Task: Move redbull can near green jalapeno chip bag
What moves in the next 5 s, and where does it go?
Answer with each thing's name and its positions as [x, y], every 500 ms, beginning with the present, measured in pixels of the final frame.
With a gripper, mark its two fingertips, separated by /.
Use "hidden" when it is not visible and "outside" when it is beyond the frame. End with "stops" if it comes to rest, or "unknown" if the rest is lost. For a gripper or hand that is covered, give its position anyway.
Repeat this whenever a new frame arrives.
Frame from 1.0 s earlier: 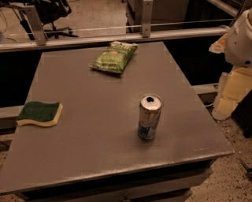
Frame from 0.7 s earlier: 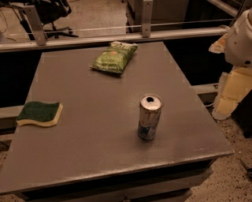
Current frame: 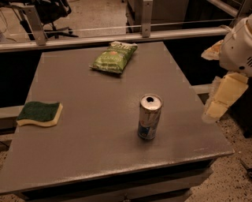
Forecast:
silver and blue Red Bull can: [149, 117] [149, 117] [149, 117] [150, 117] [151, 115] [152, 114] [155, 109] [158, 102] [152, 83] [145, 59] [142, 46]
white gripper with yellow fingers: [207, 120]/[202, 56] [173, 129]/[176, 71] [148, 134]/[157, 80] [134, 135]/[146, 84] [132, 131]/[144, 89] [130, 126]/[142, 93] [132, 118]/[142, 91] [136, 107]/[145, 87] [132, 87]/[139, 69] [125, 62]/[133, 45] [125, 48]/[132, 34]

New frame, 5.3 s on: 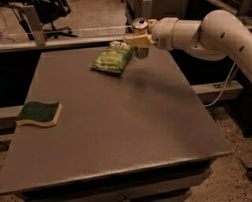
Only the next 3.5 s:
silver and blue Red Bull can: [141, 38] [140, 43] [139, 48] [137, 52] [135, 54] stops
white gripper with yellow fingers: [124, 39]/[132, 27] [125, 41]/[132, 31] [124, 46]/[132, 37] [122, 50]/[130, 40] [119, 52]/[128, 41] [119, 58]/[136, 36] [125, 60]/[145, 31] [130, 60]/[150, 29]

